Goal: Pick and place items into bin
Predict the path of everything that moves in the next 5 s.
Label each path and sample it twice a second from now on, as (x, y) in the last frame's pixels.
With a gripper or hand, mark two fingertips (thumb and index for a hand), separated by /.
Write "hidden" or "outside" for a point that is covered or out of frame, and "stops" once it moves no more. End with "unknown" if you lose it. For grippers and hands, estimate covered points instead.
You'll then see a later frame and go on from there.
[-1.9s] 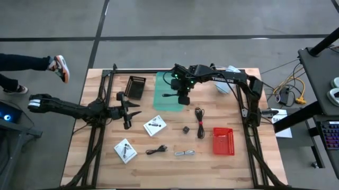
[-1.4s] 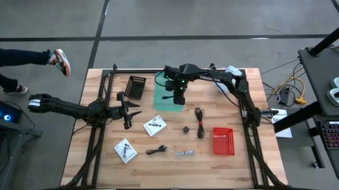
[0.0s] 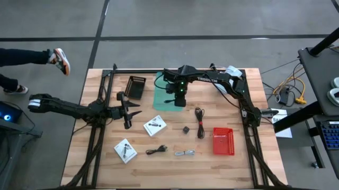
thin black cable: (173, 100) (173, 102) (173, 104) (172, 105) (172, 105) (171, 105) (171, 105) (171, 106) (170, 107) stops
human hand on the right: outside outside outside outside outside outside outside outside outside (47, 50)/(52, 51) (49, 73)/(56, 76)
human hand on the left: outside outside outside outside outside outside outside outside outside (6, 78)/(5, 82) (15, 103)/(14, 108)
robot's right gripper: (178, 100)/(178, 100) (178, 102)/(178, 102) (178, 105)/(178, 105) (176, 105)/(176, 105) (176, 105)/(176, 105) (176, 105)/(176, 105) (176, 105)/(176, 105) (175, 106)/(175, 106) (175, 110)/(175, 110) stops

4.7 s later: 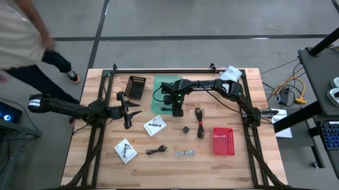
human hand on the right: (47, 50)/(52, 51) (47, 95)/(53, 97) (40, 150)/(45, 148) outside outside outside outside outside outside outside outside
human hand on the left: (6, 78)/(5, 82) (15, 103)/(14, 108) outside outside outside outside outside outside outside outside outside
robot's right gripper: (175, 110)/(175, 110) (175, 111)/(174, 109) (175, 112)/(175, 107) (174, 110)/(174, 105) (175, 108)/(175, 103) (181, 110)/(182, 105) (186, 112)/(187, 107) (194, 115)/(195, 110) (195, 112)/(198, 108) (197, 115)/(201, 111) (197, 115)/(201, 111)

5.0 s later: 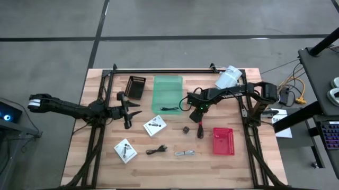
black cable with red tie: (200, 123) (201, 123) (203, 123) (203, 123) (201, 118) (197, 110) (197, 108) (196, 111) (191, 119) (180, 124) (178, 123)
robot's right gripper: (197, 115)/(201, 111) (198, 115)/(200, 112) (199, 115)/(199, 115) (198, 115)/(198, 115) (193, 111)/(193, 111) (190, 102)/(190, 102) (190, 100)/(190, 100) (189, 105)/(189, 105) (182, 118)/(182, 118) (177, 123)/(177, 123) (182, 127)/(182, 127)

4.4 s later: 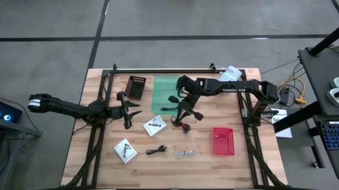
black cable with red tie: (181, 124) (179, 123) (177, 122) (177, 113) (180, 89) (184, 65) (177, 74) (175, 81) (174, 83) (172, 84) (170, 85)
robot's right gripper: (176, 123)/(176, 123) (180, 127)/(180, 127) (186, 129)/(186, 129) (163, 112)/(163, 112) (163, 81)/(163, 81) (185, 65)/(185, 65) (175, 71)/(175, 71) (173, 72)/(173, 72) (172, 75)/(172, 75) (166, 76)/(166, 76) (164, 77)/(164, 77)

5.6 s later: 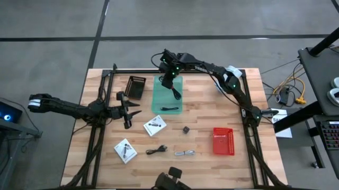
thin black cable: (169, 109) (169, 109) (169, 109) (170, 110) (171, 111) (171, 111) (172, 111) (174, 114) stops
black cable with red tie: (170, 88) (170, 89) (171, 93) (172, 95) (174, 98) (175, 98) (177, 99) (180, 101) stops
robot's right gripper: (165, 80)/(165, 80) (164, 81)/(164, 81) (166, 85)/(166, 85) (168, 86)/(168, 86) (169, 91)/(169, 91) (170, 89)/(170, 89) (174, 90)/(174, 90) (177, 93)/(177, 93) (177, 93)/(177, 93) (176, 94)/(177, 93) (173, 92)/(175, 88)

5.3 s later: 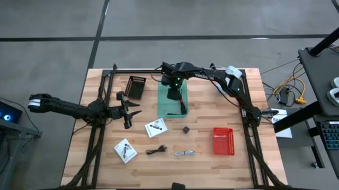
robot's right gripper: (171, 94)/(171, 90) (163, 100)/(163, 97) (167, 101)/(167, 99) (183, 126)/(181, 124) (175, 116)/(174, 113) (203, 73)/(205, 72) (186, 82)/(187, 81) (175, 128)/(174, 126) (178, 136)/(178, 131) (186, 152)/(185, 144) (189, 156)/(188, 148)

